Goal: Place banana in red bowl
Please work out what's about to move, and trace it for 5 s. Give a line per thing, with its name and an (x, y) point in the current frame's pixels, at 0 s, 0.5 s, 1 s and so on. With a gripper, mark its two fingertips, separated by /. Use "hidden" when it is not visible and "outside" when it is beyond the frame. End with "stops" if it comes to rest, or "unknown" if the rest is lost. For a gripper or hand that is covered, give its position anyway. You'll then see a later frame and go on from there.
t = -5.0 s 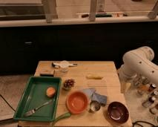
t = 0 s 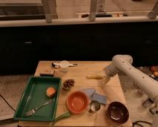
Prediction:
robot's right gripper: (102, 84)/(103, 71) (102, 84)/(103, 71) (102, 84)/(103, 72) (102, 84)/(104, 72) (102, 84)/(104, 72) (102, 84)/(104, 72) (103, 84)/(105, 72) (103, 84)/(105, 72) (103, 83)/(105, 74) (105, 80)/(105, 77) (105, 78)/(106, 76)

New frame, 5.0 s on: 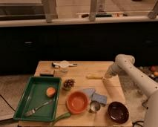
robot's right gripper: (105, 78)/(106, 76) (106, 79)/(106, 75) (106, 80)/(107, 73) (106, 81)/(107, 71) (106, 81)/(107, 69) (104, 82)/(105, 69) (103, 82)/(105, 70) (103, 82)/(105, 70) (103, 82)/(105, 71) (103, 82)/(105, 71) (103, 81)/(105, 73)

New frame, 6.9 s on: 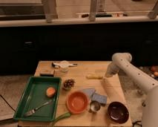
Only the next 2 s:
robot's right gripper: (106, 80)/(106, 73) (106, 82)/(106, 72) (105, 83)/(105, 70) (102, 83)/(101, 70) (98, 83)/(96, 70)

